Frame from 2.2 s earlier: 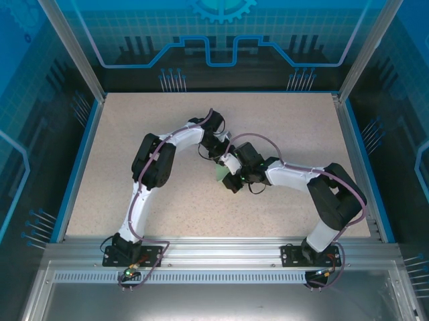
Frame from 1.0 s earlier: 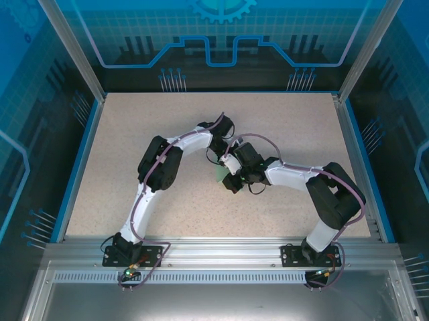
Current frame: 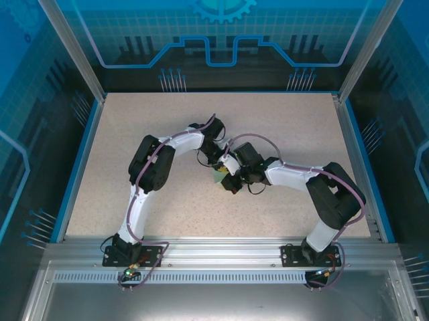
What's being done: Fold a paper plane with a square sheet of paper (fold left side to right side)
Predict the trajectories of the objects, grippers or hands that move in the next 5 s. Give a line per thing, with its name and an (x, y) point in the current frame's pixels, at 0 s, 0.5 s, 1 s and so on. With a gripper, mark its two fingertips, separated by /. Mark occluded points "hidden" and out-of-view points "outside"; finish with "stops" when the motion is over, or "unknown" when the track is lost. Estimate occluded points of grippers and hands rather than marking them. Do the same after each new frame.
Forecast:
robot's right gripper: (223, 184)/(223, 184) (228, 181)/(228, 181) (230, 178)/(230, 178) stops

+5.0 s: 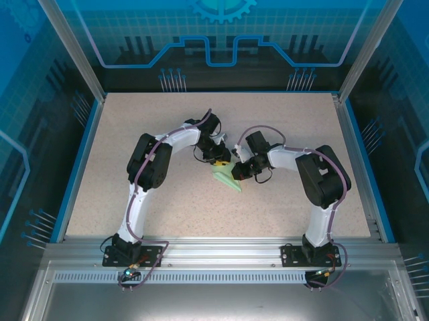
robot's left gripper: (224, 165)/(229, 164) (221, 149)/(229, 147) (213, 166)/(219, 164) (223, 175)/(228, 173) (221, 177)/(225, 175) (220, 179)/(224, 177) stops
robot's right gripper: (233, 177)/(233, 177) (233, 177)/(233, 177) (233, 177)/(233, 177) (233, 177)/(233, 177) (233, 177)/(233, 177) (233, 177)/(233, 177) (236, 171)/(239, 171) (232, 186)/(234, 186) (235, 189)/(236, 189) (237, 192)/(239, 192) (243, 190)/(245, 191)

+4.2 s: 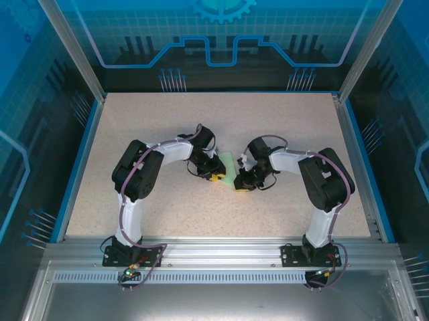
robot's left gripper: (220, 180)/(224, 178) (221, 180)/(225, 179) (221, 180)/(225, 178) (221, 180)/(225, 178) (220, 179)/(226, 177) (230, 183)/(234, 182) (232, 184)/(235, 183) (228, 183)/(231, 182) (229, 184)/(232, 183) (225, 184)/(228, 183) (205, 174)/(208, 173)
robot's right gripper: (235, 190)/(237, 190) (243, 196)/(244, 196) (237, 184)/(238, 185) (236, 190)/(237, 191) stops

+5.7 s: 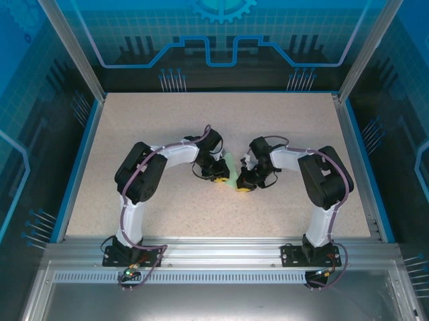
robot's left gripper: (224, 181)/(227, 180) (224, 181)/(227, 180) (224, 181)/(227, 180) (224, 181)/(227, 180) (219, 176)/(228, 173) (203, 173)/(215, 166) (204, 174)/(216, 167) (207, 176)/(219, 169) (215, 173)/(222, 169) (221, 169)/(223, 168) (222, 168)/(224, 167)
robot's right gripper: (238, 190)/(238, 190) (237, 186)/(237, 186) (234, 186)/(234, 186) (241, 190)/(242, 190) (251, 189)/(255, 190) (234, 170)/(243, 171) (233, 171)/(234, 171) (234, 170)/(234, 170) (235, 169)/(235, 169) (236, 167)/(246, 164) (228, 187)/(239, 179)

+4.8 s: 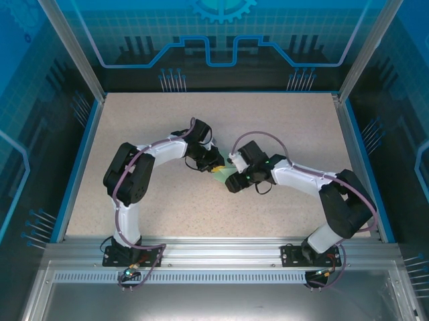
robot's left gripper: (222, 169)/(224, 168) (222, 167)/(224, 166) (219, 169)/(223, 167) (207, 165)/(218, 158) (201, 163)/(211, 156) (216, 173)/(221, 170) (220, 173)/(226, 169) stops
robot's right gripper: (229, 185)/(240, 178) (228, 187)/(238, 180) (231, 183)/(235, 179) (231, 184)/(233, 181) (230, 183)/(232, 182) (231, 179)/(233, 178) (231, 179)/(233, 178) (232, 178)/(235, 178) (231, 174)/(235, 174) stops

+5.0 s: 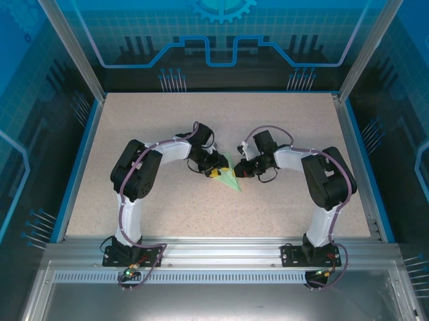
robot's left gripper: (220, 175)/(227, 170) (220, 174)/(227, 170) (220, 175)/(227, 170) (220, 172)/(229, 167) (226, 162)/(233, 158) (225, 167)/(233, 163) stops
robot's right gripper: (234, 175)/(234, 175) (235, 175)/(235, 175) (235, 176)/(235, 176) (235, 176)/(235, 176) (235, 177)/(235, 177) (235, 177)/(235, 177) (235, 176)/(237, 176) (234, 176)/(236, 176) (231, 185)/(234, 185) (233, 186)/(236, 186) (234, 189)/(236, 189)

